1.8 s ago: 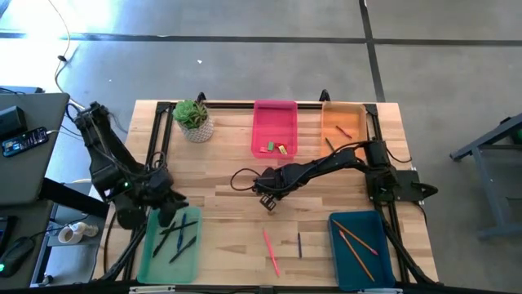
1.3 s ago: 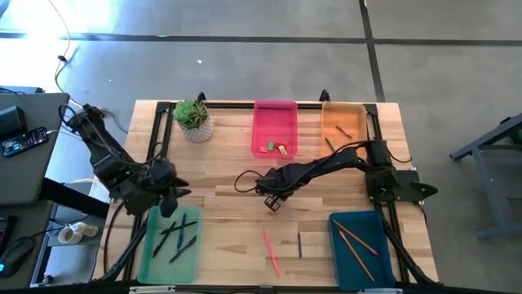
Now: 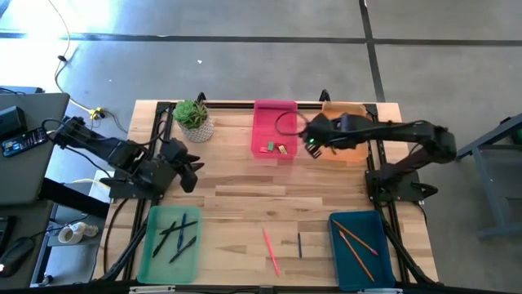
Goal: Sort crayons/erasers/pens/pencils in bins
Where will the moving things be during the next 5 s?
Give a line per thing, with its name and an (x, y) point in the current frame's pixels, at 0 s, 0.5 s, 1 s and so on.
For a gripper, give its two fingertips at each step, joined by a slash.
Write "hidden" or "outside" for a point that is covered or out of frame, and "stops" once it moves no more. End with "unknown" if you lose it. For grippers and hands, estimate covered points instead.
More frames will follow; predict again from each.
robot's left gripper: (200, 159)/(204, 164) (212, 148)/(216, 153) (226, 147)/(230, 151) (228, 150)/(232, 154) (211, 154)/(215, 158) (206, 154)/(209, 159) (207, 155)/(209, 161) (206, 156)/(208, 162) (204, 156)/(206, 162) (204, 156)/(207, 161) (201, 159)/(204, 164)
robot's right gripper: (322, 135)/(322, 134) (338, 138)/(338, 138) (344, 144)/(345, 143) (342, 143)/(347, 140) (327, 140)/(332, 139) (308, 162)/(312, 162) (291, 179)/(294, 179) (279, 197)/(284, 196) (268, 219)/(273, 216) (266, 239)/(271, 236) (265, 245)/(270, 242)

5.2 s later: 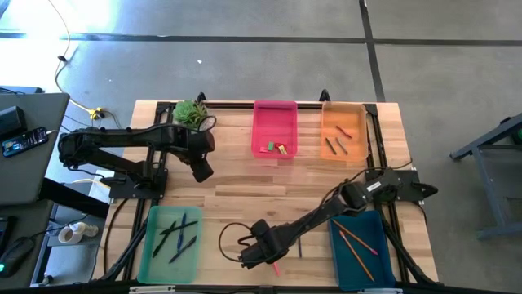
pink pencil: (271, 252) (271, 252) (277, 252) (282, 252) (287, 252) hidden hidden hidden (356, 250) stops
robot's left gripper: (201, 160)/(204, 165) (201, 160)/(204, 165) (201, 159)/(204, 165) (201, 161)/(204, 167) (202, 164)/(204, 169) (203, 163)/(205, 169) (203, 163)/(206, 169) (218, 165)/(220, 170) (224, 163)/(227, 168) (214, 166)/(218, 170) (200, 165)/(204, 169)
robot's right gripper: (266, 247)/(271, 244) (272, 245)/(277, 242) (277, 243)/(277, 242) (278, 248)/(278, 248) (283, 250)/(283, 250) (291, 241)/(291, 241) (317, 221)/(317, 221) (337, 230)/(337, 230) (356, 243)/(356, 243) (354, 244)/(359, 242) (336, 236)/(341, 235)

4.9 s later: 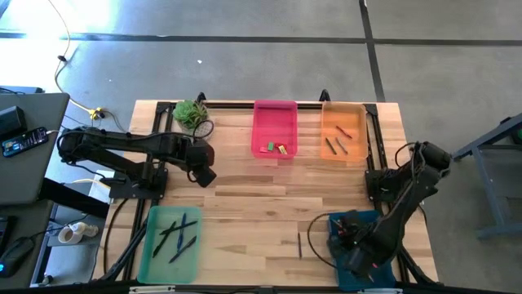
robot's right gripper: (343, 240)/(349, 238) (305, 233)/(309, 231) (295, 242)/(299, 241) (295, 241)/(299, 241) (298, 241)/(303, 241) (300, 242)/(303, 239) (303, 251)/(302, 246) (302, 252)/(301, 247) (306, 251)/(305, 246) (306, 246)/(306, 245) (304, 246)/(305, 246)

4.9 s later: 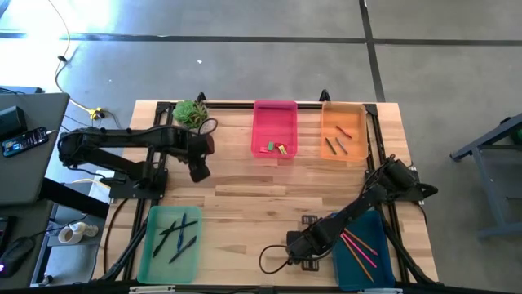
robot's left gripper: (199, 158)/(202, 163) (200, 154)/(202, 160) (207, 156)/(208, 162) (215, 155)/(216, 161) (226, 150)/(228, 155) (232, 146)/(234, 152) (231, 149)/(233, 155) (217, 159)/(218, 164) (201, 160)/(201, 165) (198, 165)/(198, 167) (204, 165)/(204, 165)
robot's right gripper: (305, 246)/(305, 246) (302, 246)/(302, 246) (287, 228)/(287, 228) (297, 178)/(297, 178) (332, 132)/(332, 132) (343, 122)/(343, 122) (337, 134)/(337, 134) (333, 135)/(338, 134) (320, 116)/(326, 114) (312, 107)/(317, 104) (328, 90)/(334, 85)

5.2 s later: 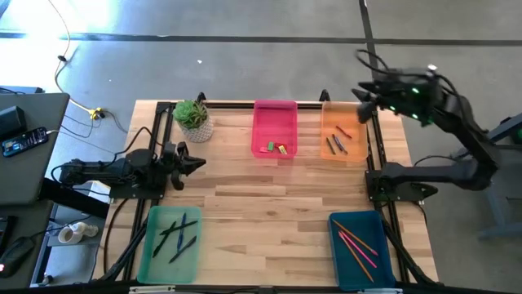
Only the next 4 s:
robot's right gripper: (349, 90)/(354, 85) (345, 122)/(348, 118) (330, 146)/(332, 141) (327, 157)/(329, 153) stops

